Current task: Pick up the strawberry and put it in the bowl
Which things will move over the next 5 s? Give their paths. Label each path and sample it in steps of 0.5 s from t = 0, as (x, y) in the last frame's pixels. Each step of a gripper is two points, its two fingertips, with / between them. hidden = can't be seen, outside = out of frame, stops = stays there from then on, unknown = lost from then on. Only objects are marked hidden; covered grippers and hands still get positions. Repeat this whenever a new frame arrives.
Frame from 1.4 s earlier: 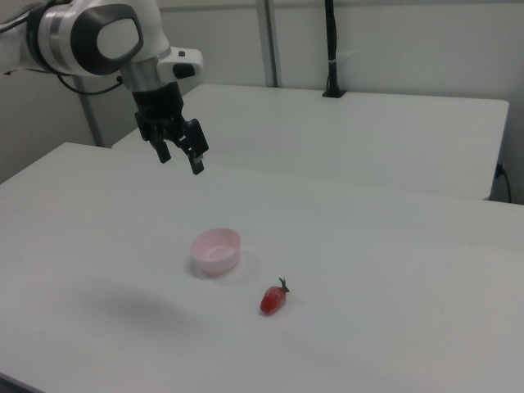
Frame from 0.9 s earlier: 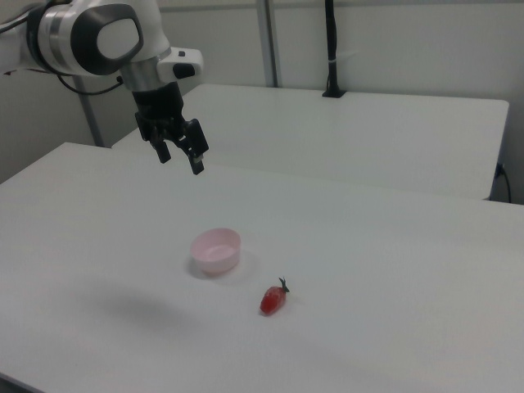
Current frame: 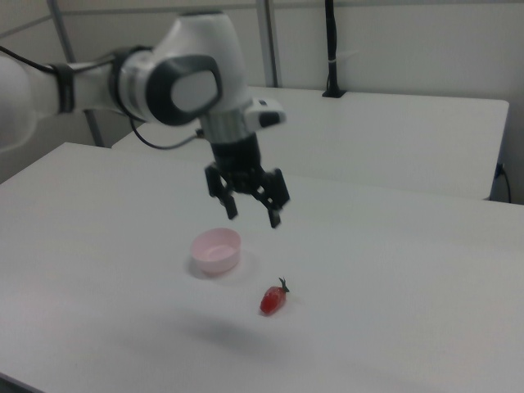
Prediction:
red strawberry: (273, 299) (273, 299) (273, 299) (270, 298) (258, 276) (241, 250) (226, 250) (212, 251) (218, 254) stops
gripper: (274, 225)/(235, 218) (301, 292)/(268, 280) (294, 308)/(265, 290) (282, 311)/(264, 298) (273, 299)/(261, 291) (247, 248)/(235, 241) (218, 245)/(207, 239) (224, 254)/(205, 242) (225, 223)/(202, 208) (204, 178)/(182, 163) (186, 162)/(161, 148)

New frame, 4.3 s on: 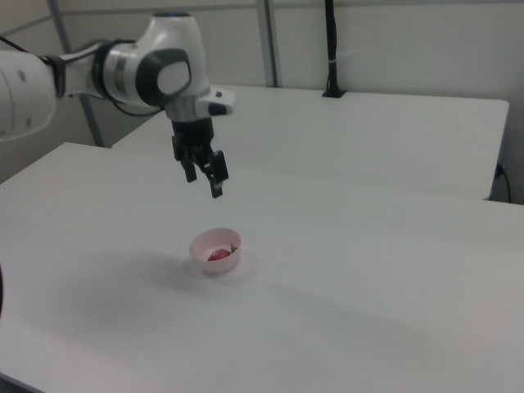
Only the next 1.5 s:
gripper: (216, 197)/(192, 182) (191, 167)/(169, 153) (194, 158)/(164, 148) (197, 160)/(164, 152)

